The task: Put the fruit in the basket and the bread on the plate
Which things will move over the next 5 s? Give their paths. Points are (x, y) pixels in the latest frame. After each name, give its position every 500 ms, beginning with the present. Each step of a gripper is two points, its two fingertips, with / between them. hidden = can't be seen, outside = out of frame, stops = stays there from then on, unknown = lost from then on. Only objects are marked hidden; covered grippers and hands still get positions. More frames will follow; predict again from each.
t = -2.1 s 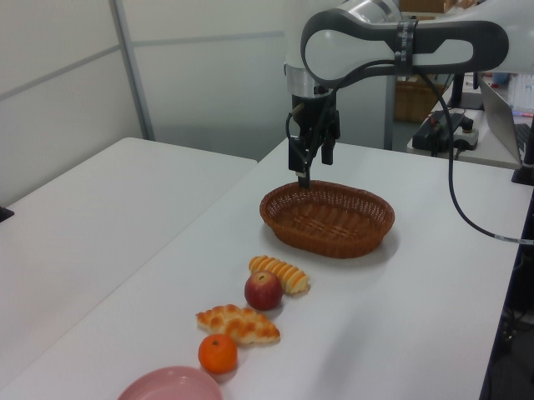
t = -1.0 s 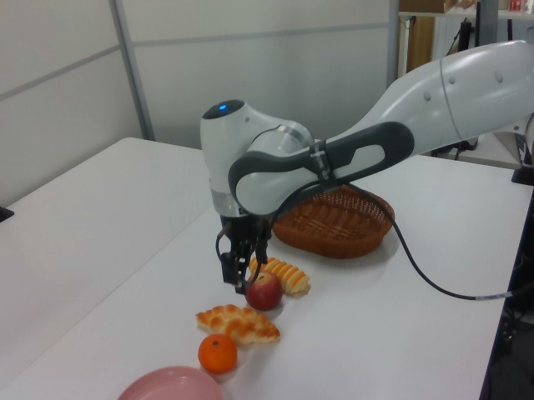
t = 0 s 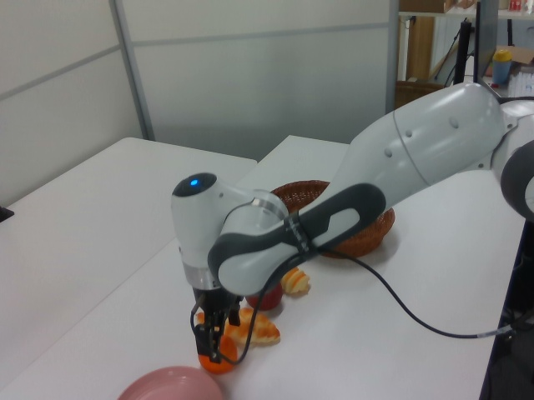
orange: (218, 353) (218, 353) (217, 354) (216, 350) (213, 327) (230, 253) (306, 193) (331, 214) (334, 217) stops
gripper: (234, 326)/(216, 361) (229, 336)/(213, 370) (230, 335)/(215, 367) (232, 338)/(219, 367) (223, 320)/(210, 347) (247, 235)/(229, 256) (326, 180)/(313, 196) (345, 204)/(336, 221) (339, 199)/(329, 220) (301, 220)/(288, 243) (287, 247)/(273, 271)

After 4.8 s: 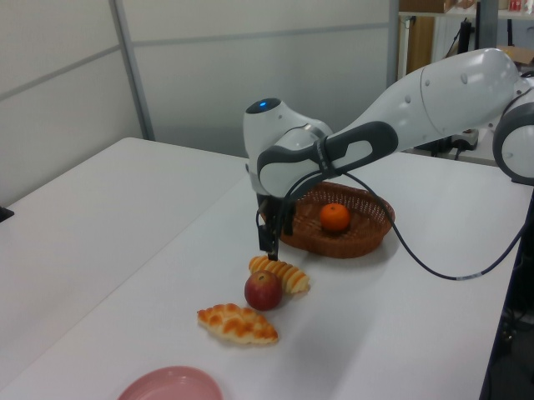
red apple: (264, 291) (262, 294) (261, 299) (260, 301) (260, 301) hidden (260, 301) stops
striped bread roll: (279, 275) (279, 275) (279, 275) (269, 263) (235, 278) (194, 349) (159, 392) hidden hidden hidden hidden
gripper: (289, 235)/(275, 259) (289, 254)/(275, 278) (291, 269)/(281, 286) (283, 266)/(280, 271) (245, 262)/(242, 267) (209, 352)/(206, 360) outside (167, 396)/outside (184, 341)/(165, 387) (251, 272)/(234, 308) (261, 281)/(246, 312)

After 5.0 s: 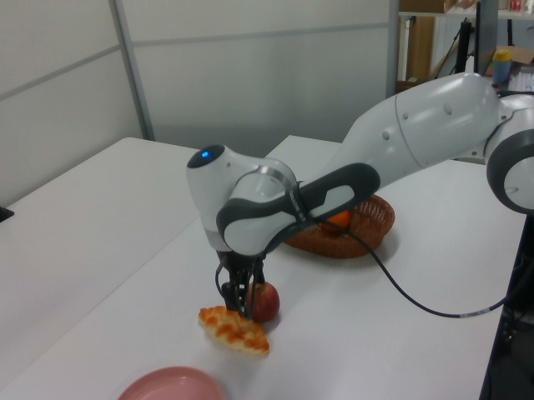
red apple: (260, 302) (256, 296) (254, 294) (254, 285) (258, 233) (291, 193) (302, 202) (304, 216) (305, 217) hidden (305, 217)
gripper: (260, 283)/(246, 314) (268, 277)/(253, 306) (274, 275)/(258, 303) (270, 281)/(257, 304) (265, 230)/(249, 251) (315, 185)/(299, 201) (318, 199)/(302, 214) (312, 194)/(292, 213) (250, 243)/(231, 269) (243, 292)/(222, 322) (245, 309)/(225, 341)

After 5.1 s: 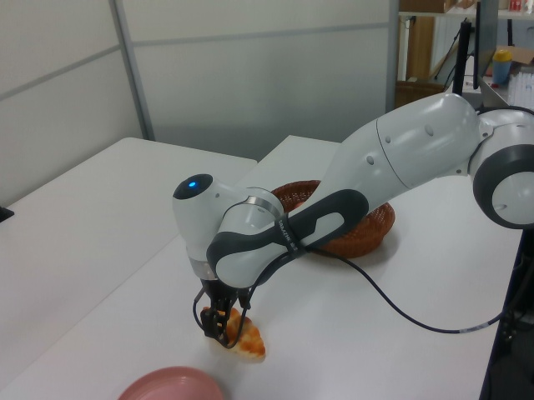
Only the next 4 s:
braided bread: (233, 332) (233, 332) (232, 327) (216, 327) (194, 357) (188, 387) (187, 392) stops
gripper: (245, 309)/(225, 341) (248, 322)/(222, 349) (245, 329)/(230, 343) (223, 312)/(218, 318) (204, 350)/(201, 358) (200, 375)/outside (186, 323)/(161, 359) (263, 238)/(236, 265) (319, 180)/(294, 204)

